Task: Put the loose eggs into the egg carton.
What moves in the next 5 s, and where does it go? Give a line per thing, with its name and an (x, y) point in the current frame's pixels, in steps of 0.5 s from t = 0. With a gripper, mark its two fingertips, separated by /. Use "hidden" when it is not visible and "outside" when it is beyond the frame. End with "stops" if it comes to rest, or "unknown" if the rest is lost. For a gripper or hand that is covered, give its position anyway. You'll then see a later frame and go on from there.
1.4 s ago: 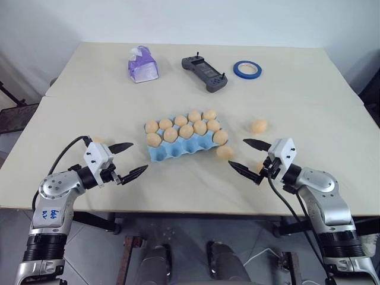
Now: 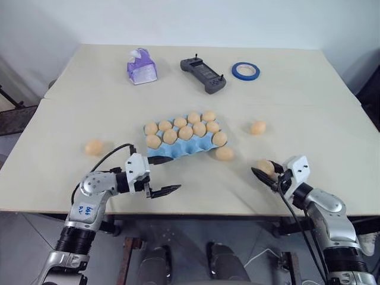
brown egg: (265, 168) (228, 143) (206, 142) (202, 142) stops
brown egg: (258, 128) (257, 126) (257, 126) (256, 125) (255, 125) (254, 126) (216, 116) (192, 137) (186, 146) stops
left gripper: (174, 159)/(182, 185) (149, 154)/(163, 176) (145, 153)/(161, 174) (154, 149)/(168, 171) (158, 147)/(172, 170) (155, 151)/(170, 173) (138, 151)/(156, 170) (128, 152)/(148, 169) (133, 152)/(151, 170) (142, 152)/(157, 173) (144, 151)/(159, 173)
right gripper: (268, 160)/(251, 167) (229, 135)/(215, 146) (212, 127)/(198, 145) (253, 141)/(233, 155) (273, 121)/(249, 132) (258, 120)/(241, 126) (221, 109)/(206, 119) (193, 126)/(183, 143) (209, 136)/(196, 159) (239, 149)/(225, 170) (228, 146)/(215, 162)

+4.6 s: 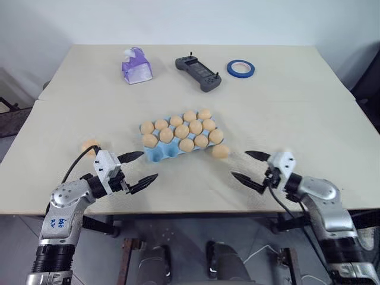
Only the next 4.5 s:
brown egg: (221, 151) (221, 151) (197, 155) (181, 147) (175, 148) (172, 149) (167, 150) (168, 149) (167, 148) (166, 145)
brown egg: (90, 148) (90, 148) (86, 150) (87, 149) (87, 148) (90, 147) (88, 150) (94, 144) (144, 148) (149, 149)
left gripper: (144, 153)/(159, 174) (144, 151)/(159, 173) (113, 147)/(135, 160) (92, 157)/(116, 165) (69, 162)/(96, 165) (53, 162)/(82, 161) (81, 142)/(106, 142) (91, 137)/(107, 139) (142, 138)/(154, 151) (137, 140)/(153, 156)
right gripper: (245, 152)/(231, 173) (224, 145)/(211, 160) (201, 148)/(190, 161) (197, 144)/(187, 162) (204, 147)/(197, 171) (208, 150)/(202, 179) (205, 147)/(198, 174) (210, 149)/(200, 175) (220, 149)/(208, 173) (223, 147)/(210, 172)

